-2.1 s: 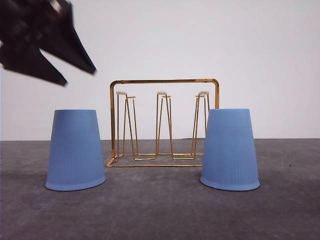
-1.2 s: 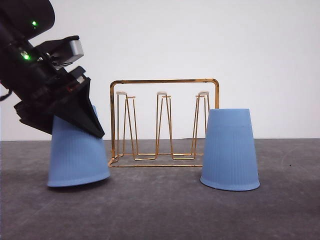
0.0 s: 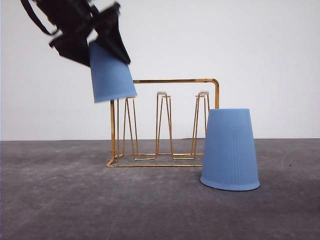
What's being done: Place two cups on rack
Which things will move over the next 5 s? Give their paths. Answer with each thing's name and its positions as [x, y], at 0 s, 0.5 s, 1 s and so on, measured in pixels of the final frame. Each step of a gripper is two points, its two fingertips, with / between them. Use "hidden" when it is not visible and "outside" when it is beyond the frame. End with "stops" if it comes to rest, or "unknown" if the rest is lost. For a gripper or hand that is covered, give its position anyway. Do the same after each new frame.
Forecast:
blue ribbed cup: [111, 71] [118, 116] [121, 119] stops
blue ribbed cup: [230, 151] [230, 151] [230, 151] [230, 151] [230, 151] [228, 122] [224, 75] [213, 72] [205, 104] [205, 118] [205, 118]
robot's left gripper: [116, 67]/[125, 63] [117, 119]/[141, 113] [102, 85]/[118, 77] [44, 89]/[64, 75] outside/[10, 56] stops
robot's right gripper: outside outside outside [307, 16]/outside [232, 75]/[253, 84] [214, 143]/[231, 146] [219, 95]/[233, 100] [198, 51]/[210, 54] [187, 112]/[207, 115] [199, 80]/[221, 86] [242, 76]/[263, 83]

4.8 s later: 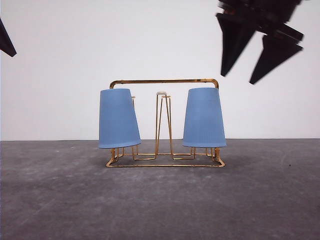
robot's left gripper: outside/[11, 55] outside/[10, 56] [3, 58]/[3, 58] [2, 56]/[2, 56] outside outside outside stops
robot's right gripper: [223, 79]/[243, 86] [263, 80]/[285, 89] [279, 74]/[281, 75] [278, 72]/[280, 73] [278, 72]/[280, 73] [278, 72]/[280, 72] [275, 65]/[276, 66] [314, 65]/[316, 65] outside stops

